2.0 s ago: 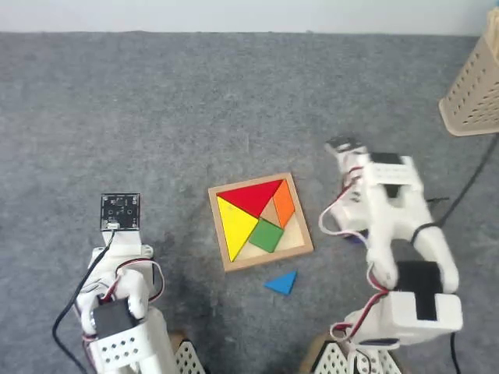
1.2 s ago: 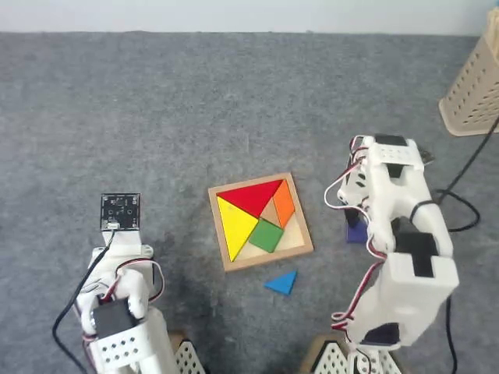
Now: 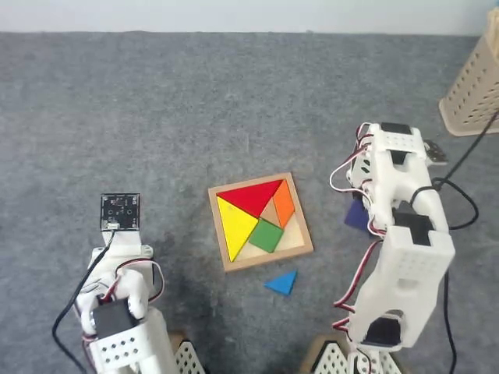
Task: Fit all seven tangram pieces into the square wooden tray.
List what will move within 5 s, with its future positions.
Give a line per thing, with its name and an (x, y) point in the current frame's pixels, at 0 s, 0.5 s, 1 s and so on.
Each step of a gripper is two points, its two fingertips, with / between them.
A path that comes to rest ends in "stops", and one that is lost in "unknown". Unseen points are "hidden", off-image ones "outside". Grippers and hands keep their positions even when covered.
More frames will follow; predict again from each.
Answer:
purple triangle piece: (359, 217) (355, 216) (338, 214) (338, 214) (335, 213) (344, 226) (346, 226) (345, 227) (345, 226) (344, 225) (341, 220)
right gripper: (359, 203)/(375, 223) (362, 199)/(374, 213) (339, 196)/(361, 199) (335, 195)/(353, 201) (321, 207)/(346, 209) (332, 221)/(357, 221) (336, 219)/(361, 220) (333, 224)/(358, 224) (331, 224)/(356, 228) (329, 223)/(353, 229) (327, 218)/(351, 224)

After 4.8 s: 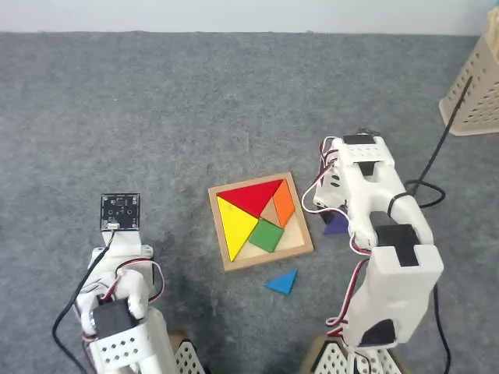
purple triangle piece: (342, 224) (339, 215) (307, 220) hidden (306, 210) (308, 205) (299, 210) (295, 220) (292, 231) hidden (292, 234)
right gripper: (328, 222)/(352, 228) (324, 211)/(349, 217) (295, 218)/(319, 221) (285, 226)/(307, 228) (292, 213)/(315, 215) (296, 201)/(320, 204) (289, 206)/(312, 206) (286, 214)/(309, 213) (284, 223)/(307, 220) (274, 239)/(295, 227) (281, 232)/(301, 221)

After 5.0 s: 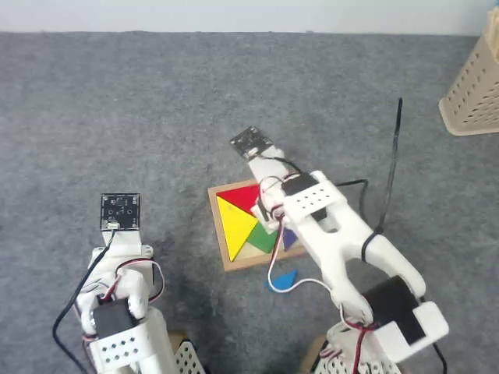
right gripper: (281, 232)/(301, 221) (288, 225)/(307, 217) (306, 213)/(325, 208) (303, 229)/(322, 224) (302, 232)/(320, 226) (295, 265)/(312, 255) (290, 278)/(304, 264) (286, 290)/(296, 272) (285, 293)/(292, 274) (284, 297)/(287, 277) (284, 301)/(285, 281)

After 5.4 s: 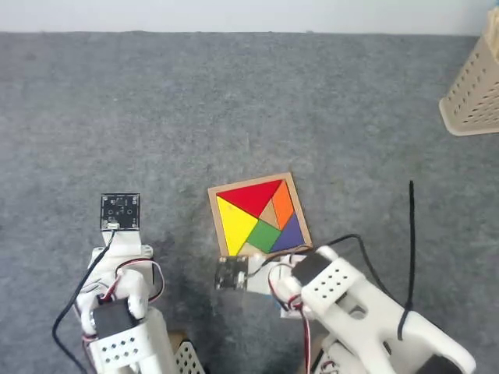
blue triangle piece: (280, 295) (280, 291) hidden hidden hidden (275, 304) (276, 298) hidden hidden hidden hidden
right gripper: (287, 299)/(290, 280) (293, 287)/(302, 268) (286, 294)/(290, 274) (280, 301)/(281, 280) (280, 304)/(281, 284) (281, 307)/(281, 288) (281, 303)/(283, 284) (280, 302)/(281, 282) (278, 303)/(276, 284) (272, 298)/(270, 281) (269, 287)/(268, 270)

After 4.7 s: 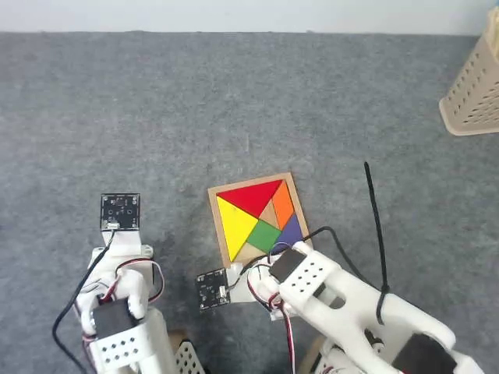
right gripper: (269, 295)/(267, 278) (269, 281)/(269, 264) (268, 267)/(271, 250) (262, 254)/(266, 236) (249, 258)/(249, 241) (246, 259)/(246, 242) (246, 259)/(246, 240) (251, 249)/(257, 230) (245, 252)/(253, 235) (243, 255)/(251, 238) (254, 248)/(263, 233)

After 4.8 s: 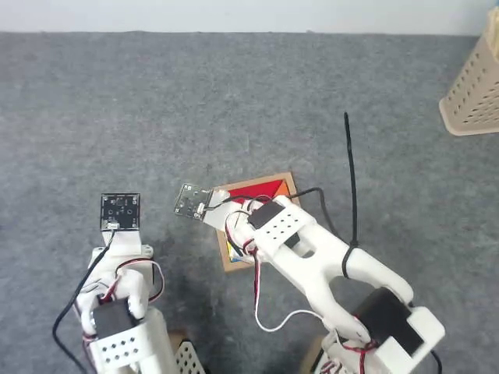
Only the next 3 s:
right gripper: (246, 255)/(253, 238) (267, 239)/(278, 226) (290, 233)/(303, 223) (314, 235)/(327, 228) (338, 237)/(351, 233) (346, 243)/(357, 240) (349, 249)/(359, 247)

